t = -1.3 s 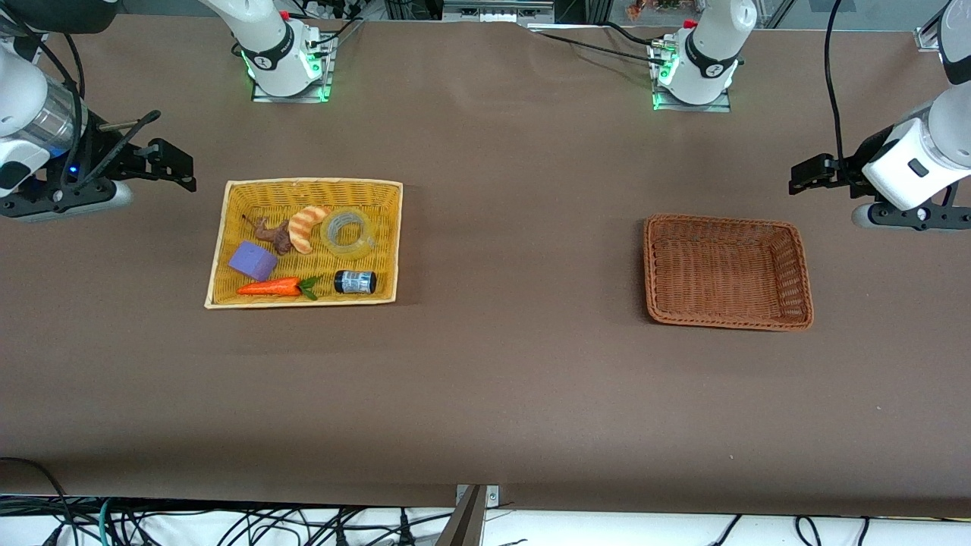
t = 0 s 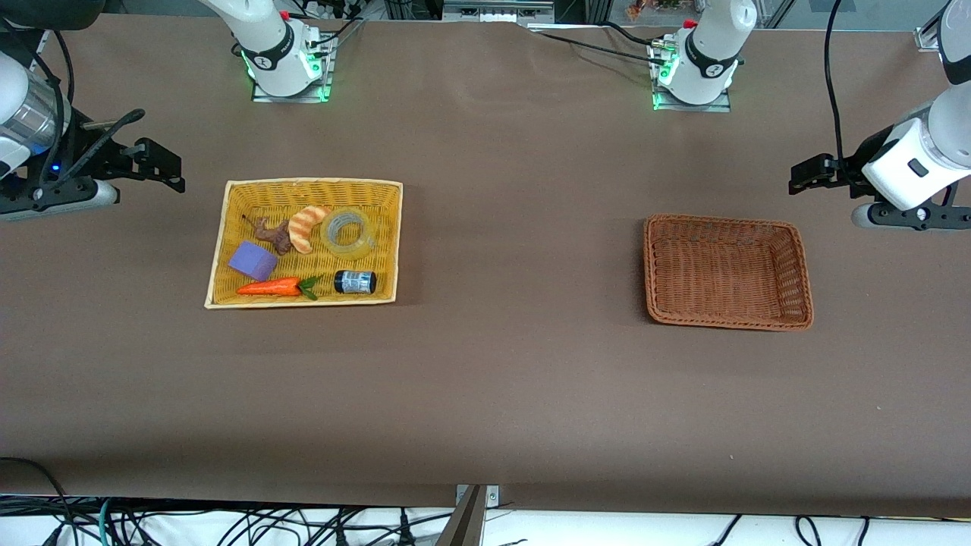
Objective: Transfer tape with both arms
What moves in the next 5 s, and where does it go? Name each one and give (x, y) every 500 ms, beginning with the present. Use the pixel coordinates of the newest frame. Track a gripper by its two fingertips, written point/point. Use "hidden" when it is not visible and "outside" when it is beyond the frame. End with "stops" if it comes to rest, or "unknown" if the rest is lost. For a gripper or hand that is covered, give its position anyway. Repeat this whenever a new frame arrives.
yellow tape roll: (347, 232) (347, 232) (347, 232) (347, 232) (347, 232) (347, 232) (347, 232) (348, 231) (350, 229) (419, 217) (514, 222)
robot's left gripper: (793, 188)/(849, 191) (793, 188)/(849, 191) (793, 188)/(849, 191) (793, 188)/(849, 191) (793, 188)/(849, 192) (793, 188)/(849, 192) (793, 188)/(849, 192) (793, 188)/(849, 192) (792, 188)/(848, 192) (785, 194)/(839, 198) (765, 225)/(815, 229)
robot's right gripper: (121, 196)/(180, 187) (121, 196)/(180, 187) (122, 194)/(181, 185) (177, 206)/(232, 194) (252, 240)/(298, 231) (292, 229)/(332, 223) (302, 230)/(337, 226) (323, 233)/(337, 232) (320, 230)/(329, 229) (363, 219)/(374, 217) (508, 217)/(518, 218)

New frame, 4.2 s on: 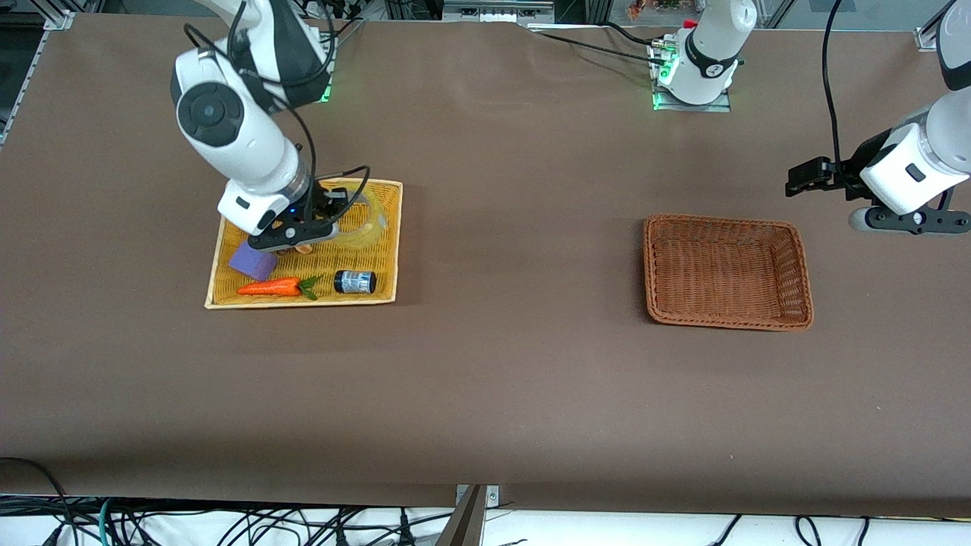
yellow tape roll: (357, 220) (474, 214) (545, 230) (547, 233) (547, 237) (546, 240) (546, 240) (546, 240) (546, 240) (591, 245) (636, 250)
robot's left gripper: (789, 189)/(844, 193) (777, 205)/(829, 209) (752, 242)/(801, 245) (710, 264)/(755, 270) (688, 276)/(732, 281) (626, 275)/(668, 275) (559, 252)/(598, 248) (536, 235)/(574, 233) (543, 233)/(574, 232) (557, 238)/(566, 237) (598, 245)/(608, 245)
robot's right gripper: (318, 223)/(329, 221) (438, 215)/(449, 215) (521, 227)/(531, 227) (522, 235)/(531, 236) (513, 238)/(541, 240) (461, 254)/(506, 258) (327, 248)/(381, 245) (193, 215)/(247, 208) (157, 206)/(216, 198) (134, 205)/(194, 199) (123, 206)/(183, 201)

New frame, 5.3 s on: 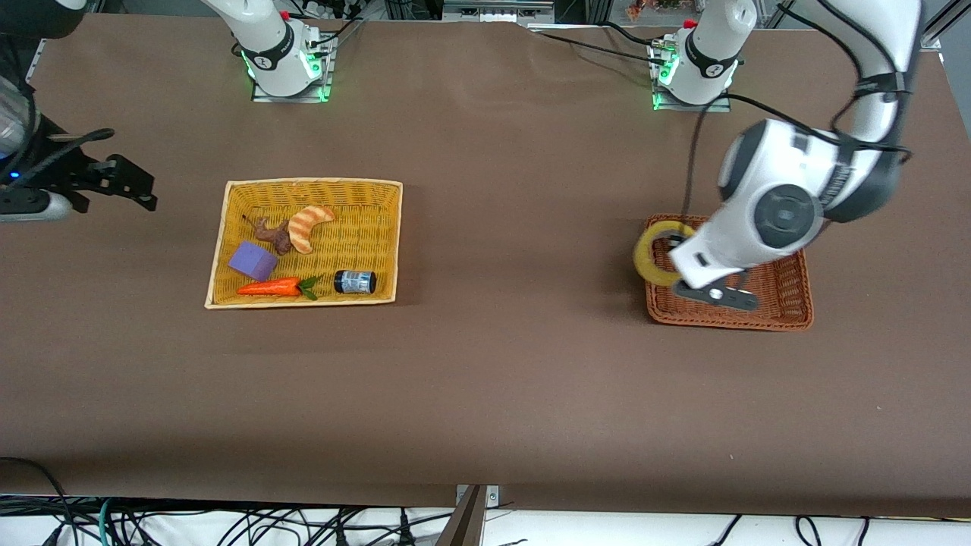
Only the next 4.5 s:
yellow tape roll: (666, 253) (726, 266) (717, 274) (709, 278) stops
robot's left gripper: (689, 257)/(700, 259) (748, 273)/(758, 276) (732, 279)/(741, 283) (725, 283)/(735, 287) (739, 270)/(771, 281) (767, 232)/(820, 236) (828, 183)/(889, 184) (821, 168)/(878, 168) stops

